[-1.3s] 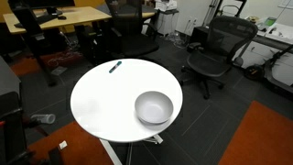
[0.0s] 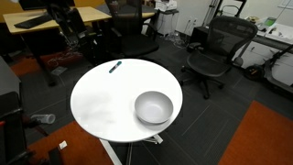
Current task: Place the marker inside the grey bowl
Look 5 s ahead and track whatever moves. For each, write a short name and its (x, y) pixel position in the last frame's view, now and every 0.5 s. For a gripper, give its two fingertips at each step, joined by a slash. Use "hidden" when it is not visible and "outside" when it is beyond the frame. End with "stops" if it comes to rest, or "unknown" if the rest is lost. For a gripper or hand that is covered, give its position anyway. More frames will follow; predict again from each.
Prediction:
gripper: (84, 42)/(69, 34) (111, 46)/(95, 40) (112, 49)/(98, 44) (114, 51)/(100, 47) (115, 53)/(101, 50) (116, 55)/(103, 52) (118, 58)/(105, 55) (119, 60)/(107, 57) (120, 63)/(108, 60) (121, 65)/(110, 62) (121, 66)/(110, 64)

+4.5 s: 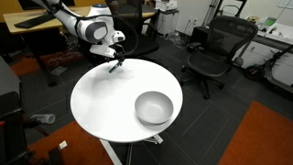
teal and black marker: (115, 67) (115, 67) (116, 67) (117, 66) (124, 61) (132, 54) (138, 53) (147, 57) (154, 67) (155, 79) (154, 87)
gripper: (121, 65)/(109, 62) (121, 66)/(110, 63) (120, 67)/(114, 65) (118, 66)/(116, 66) (126, 61)/(123, 60) (134, 53)/(132, 52) (140, 52)/(138, 51) (150, 56)/(148, 54) (159, 67)/(157, 66) (158, 81)/(156, 79) (154, 94)/(153, 91)

